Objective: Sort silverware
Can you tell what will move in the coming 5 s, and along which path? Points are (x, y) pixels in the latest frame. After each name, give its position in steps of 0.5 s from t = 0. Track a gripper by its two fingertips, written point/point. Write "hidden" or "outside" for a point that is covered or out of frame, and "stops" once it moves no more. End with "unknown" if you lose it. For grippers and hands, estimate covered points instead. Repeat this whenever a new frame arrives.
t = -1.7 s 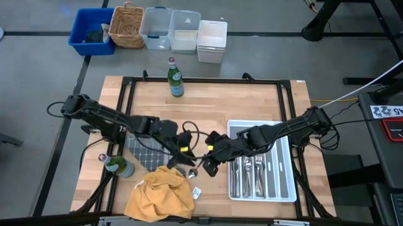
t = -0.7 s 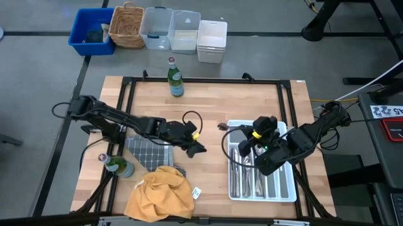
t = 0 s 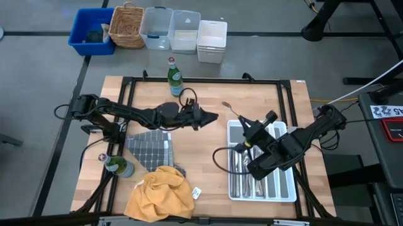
metal spoon: (234, 112) (234, 113) (233, 114) (232, 116) (232, 116) (232, 117) (232, 119) (231, 148) (238, 160) (245, 173) (246, 175)
robot's left gripper: (217, 118)/(218, 116) (226, 123)/(226, 120) (232, 114)/(231, 110) (233, 113)/(233, 110) (233, 111)/(233, 111) (233, 111)/(233, 111) (233, 113)/(233, 113) (231, 141)/(231, 141) (247, 159)/(247, 159) (247, 167)/(247, 167) (247, 164)/(247, 164)
robot's right gripper: (240, 117)/(240, 116) (236, 120)/(236, 119) (236, 121)/(236, 120) (236, 121)/(236, 121) (235, 124)/(235, 123) (232, 131)/(235, 125) (237, 147)/(239, 138) (246, 146)/(249, 136) stops

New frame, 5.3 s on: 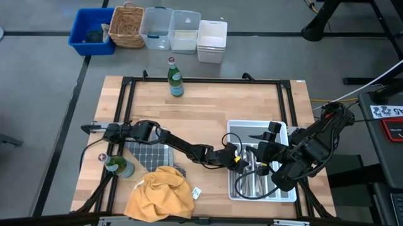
robot's left gripper: (246, 162)/(248, 164) (247, 161)/(249, 162) (249, 156)/(251, 157) (255, 132)/(257, 134) (218, 98)/(219, 103) (159, 100)/(159, 104) (142, 100)/(142, 103) (147, 110)/(148, 112) (156, 118)/(157, 121) (158, 122)/(158, 125) (158, 123)/(158, 127)
robot's right gripper: (247, 146)/(249, 137) (247, 147)/(249, 138) (253, 141)/(256, 131) (263, 127)/(266, 118) (270, 119)/(274, 111) (257, 138)/(258, 132) (250, 143)/(249, 137) (241, 128)/(241, 122) (263, 116)/(263, 110) (259, 121)/(260, 116) (259, 123)/(260, 118)

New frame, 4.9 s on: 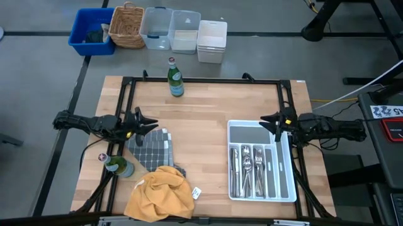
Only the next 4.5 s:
robot's left gripper: (158, 122)/(158, 125) (157, 137)/(156, 140) (159, 132)/(158, 136) (159, 119)/(159, 123) stops
robot's right gripper: (259, 123)/(260, 118) (259, 128)/(259, 122) (254, 134)/(253, 127) (252, 136)/(251, 129) stops

